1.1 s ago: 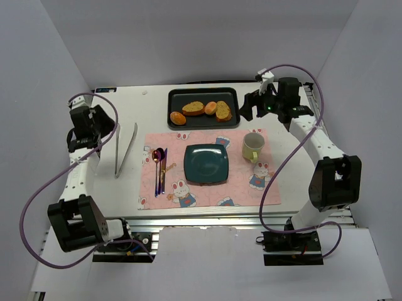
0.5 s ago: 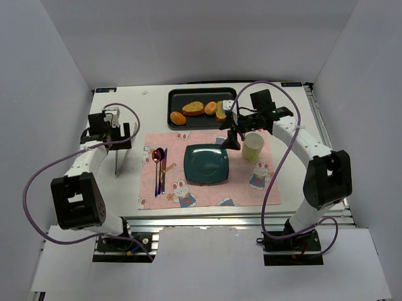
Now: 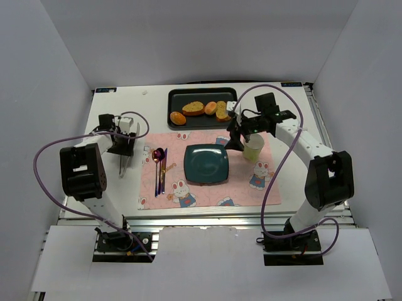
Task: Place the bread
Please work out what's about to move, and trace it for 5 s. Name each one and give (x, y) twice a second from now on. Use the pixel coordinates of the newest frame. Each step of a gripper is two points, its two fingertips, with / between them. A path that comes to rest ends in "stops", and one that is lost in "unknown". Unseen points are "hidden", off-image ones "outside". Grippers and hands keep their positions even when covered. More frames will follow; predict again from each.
metal tongs: (128, 149) (128, 141) (167, 116) (183, 117) (186, 123) (187, 121) (189, 118) stops
robot's left gripper: (120, 152)/(132, 154) (130, 145)/(130, 145) (177, 120)/(180, 118) (185, 122)/(190, 117) (187, 129)/(191, 123) (190, 126)/(193, 118) (192, 125)/(194, 116) stops
robot's right gripper: (224, 147)/(227, 130) (231, 141)/(236, 125) (233, 135)/(239, 119) (235, 136)/(241, 121) (236, 137)/(243, 122) stops

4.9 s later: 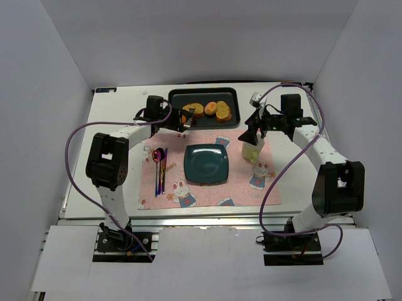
metal tongs: (189, 117) (189, 117) (190, 119) (188, 113) (179, 168) (184, 175) (182, 168) (139, 149) (118, 154) (116, 154) (113, 157)
oval slice of seeded bread: (193, 110) (193, 110) (193, 109) (195, 95) (199, 147) (206, 162) (208, 165) stops
robot's left gripper: (193, 124)/(194, 114) (193, 123)/(194, 114) (195, 121)/(195, 117) (192, 117)/(193, 113) (182, 173)/(184, 171) (185, 185)/(190, 180) (183, 174)/(188, 170) (147, 157)/(149, 156) (116, 160)/(118, 160) (116, 159)/(124, 159) (103, 151)/(122, 148)
robot's right gripper: (238, 138)/(245, 123) (238, 138)/(245, 123) (239, 137)/(246, 123) (239, 137)/(246, 122) (239, 137)/(246, 123) (239, 138)/(245, 122) (239, 138)/(246, 123) (239, 138)/(245, 123) (239, 139)/(245, 123) (240, 139)/(246, 123) (245, 123)/(259, 112)

